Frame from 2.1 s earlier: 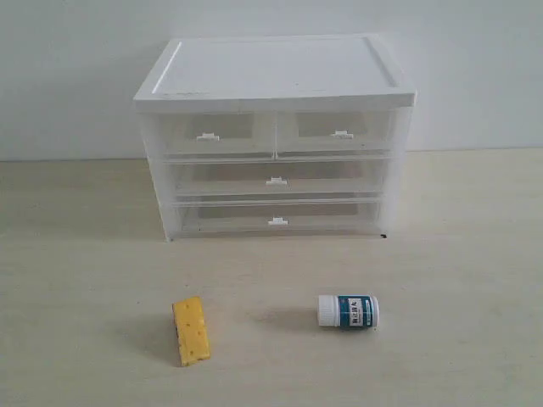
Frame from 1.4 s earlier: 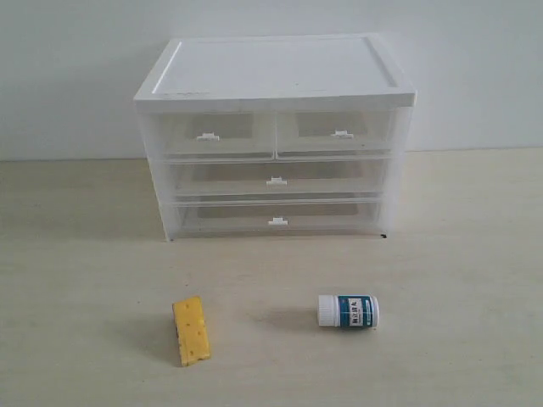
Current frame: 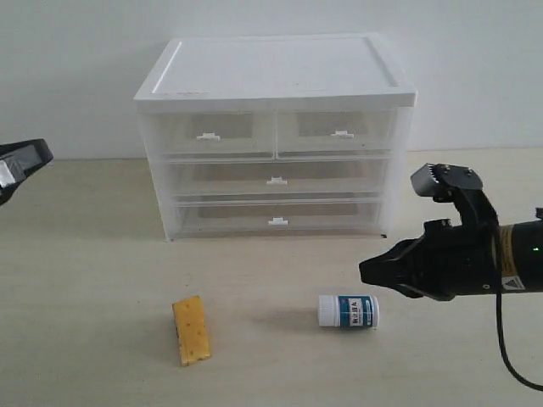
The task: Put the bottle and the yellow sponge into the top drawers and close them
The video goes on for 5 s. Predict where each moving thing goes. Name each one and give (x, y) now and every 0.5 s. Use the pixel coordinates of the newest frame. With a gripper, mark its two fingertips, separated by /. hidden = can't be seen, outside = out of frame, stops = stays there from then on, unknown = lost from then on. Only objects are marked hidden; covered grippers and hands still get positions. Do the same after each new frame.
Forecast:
robot's left gripper: (45, 150)/(47, 150) (151, 152)/(152, 151) (178, 147)/(185, 134) (183, 139)/(184, 137) (183, 141)/(184, 140) (182, 144)/(183, 142) (182, 140)/(183, 139) (198, 139)/(199, 138) stops
robot's right gripper: (364, 271)/(364, 271) (339, 221)/(339, 221) (351, 184)/(359, 185) (347, 141)/(376, 156) (324, 128)/(345, 150) (330, 135)/(335, 140) (315, 148)/(315, 148) (324, 147)/(333, 152) (352, 129)/(371, 148) (342, 124)/(355, 148) (338, 129)/(343, 137)

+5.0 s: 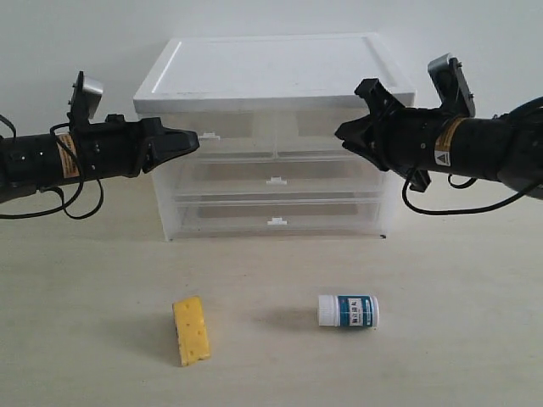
white bottle with teal label: (348, 311) (348, 311) (348, 311) (348, 311) (348, 311) (348, 311) (348, 311) (348, 311) (340, 304) (313, 249) (333, 114)
small clear plastic drawer: (333, 132) (333, 134) (338, 142) (342, 151) stops
robot's right gripper: (338, 129)/(343, 137) (337, 136)/(339, 139) (339, 160)/(340, 161) (327, 168)/(341, 180) (299, 275)/(320, 273) (290, 307)/(322, 280) (372, 295)/(407, 264) (329, 328)/(349, 286) (337, 324)/(346, 296) (278, 281)/(288, 247) (314, 121)/(327, 85)

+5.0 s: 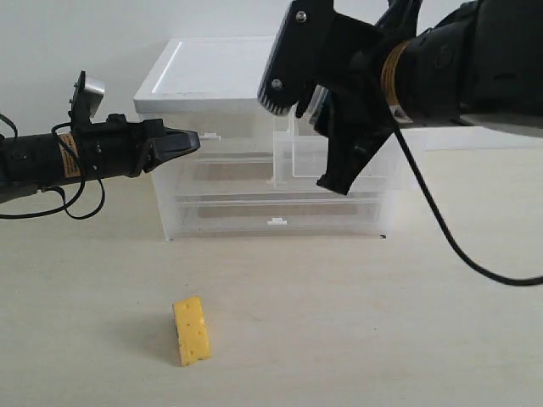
white bottle with teal label: (333, 114) hidden (327, 131) (329, 136) (331, 141) (332, 140) (330, 121) stops
small clear plastic drawer: (345, 152) (345, 152) (345, 152) (345, 152) (345, 152) (343, 149) (334, 132) stops
robot's right gripper: (314, 121)/(327, 85) (325, 130)/(325, 97) (326, 120)/(335, 73) (348, 45)/(369, 22) (348, 157)/(348, 157) (357, 172)/(357, 172) (357, 130)/(357, 130) (359, 132)/(359, 132) (355, 134)/(355, 134) (427, 159)/(427, 159) (443, 237)/(443, 237)

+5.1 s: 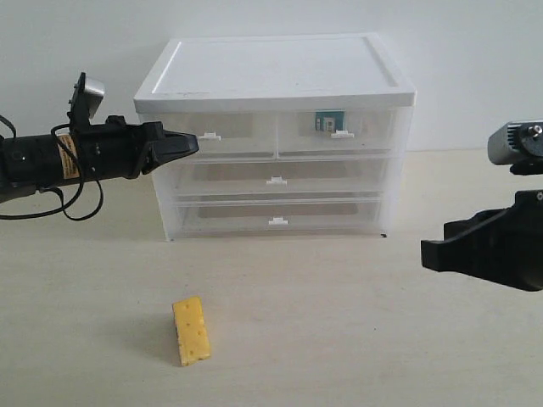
small clear plastic drawer: (217, 135) (217, 135) (217, 135) (217, 135) (217, 135) (217, 135) (217, 135) (217, 135) (218, 134) (218, 137) (214, 148)
robot's left gripper: (196, 142)/(197, 142) (196, 142)/(197, 142) (196, 143)/(197, 142) (196, 144)/(197, 143) (195, 148)/(196, 147) (195, 148)/(196, 147) (164, 152)/(166, 151) (204, 141)/(218, 126) (215, 144)/(224, 128) (221, 144)/(224, 141) (220, 165)/(221, 163)
robot's right gripper: (446, 230)/(446, 230) (421, 173)/(421, 173) (390, 131)/(390, 131) (367, 134)/(367, 134) (354, 132)/(354, 132) (363, 139)/(363, 139) (360, 128)/(360, 128) stops

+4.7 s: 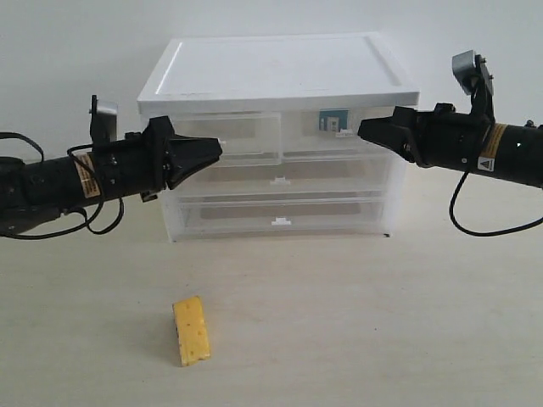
yellow sponge wedge: (191, 331) (191, 331) (191, 331) (191, 331) (191, 331) (195, 331) (200, 331) (201, 331) (203, 334) (182, 287) (179, 232)
small clear plastic drawer: (218, 138) (212, 154) (209, 163) stops
robot's left gripper: (222, 150)/(224, 148) (216, 179)/(217, 176) (216, 192)/(217, 188) (210, 244)/(221, 218) (170, 308)/(187, 294) (158, 321)/(197, 325) (177, 306)/(222, 313) (191, 314)/(236, 323) (199, 316)/(224, 323) (171, 297)/(197, 309) (122, 81)/(154, 102)

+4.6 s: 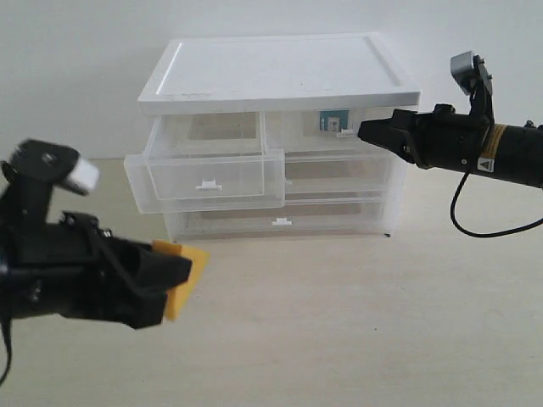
yellow sponge wedge: (176, 276) (180, 221) (183, 167) (186, 128) (188, 146) (190, 164) (194, 169) (202, 140) (202, 132) stops
small clear plastic drawer: (209, 166) (207, 166) (206, 167) (204, 167) (202, 169) (200, 170) (202, 166) (215, 143) (219, 135) stops
robot's left gripper: (161, 257)/(188, 270) (145, 71)/(175, 97) (209, 94)/(229, 120) (180, 111)/(200, 132) (179, 99)/(208, 126) (166, 141)/(169, 143) (185, 214)/(188, 216) (187, 145)/(190, 146) (194, 134)/(196, 135) (159, 126)/(161, 127) outside
robot's right gripper: (361, 128)/(361, 128) (361, 130)/(361, 130) (361, 130)/(361, 130) (361, 130)/(361, 130) (361, 130)/(361, 130) (361, 130)/(361, 130) (361, 130)/(361, 130) (361, 131)/(361, 131) (361, 131)/(361, 131) (359, 120)/(359, 120) (425, 34)/(425, 34)

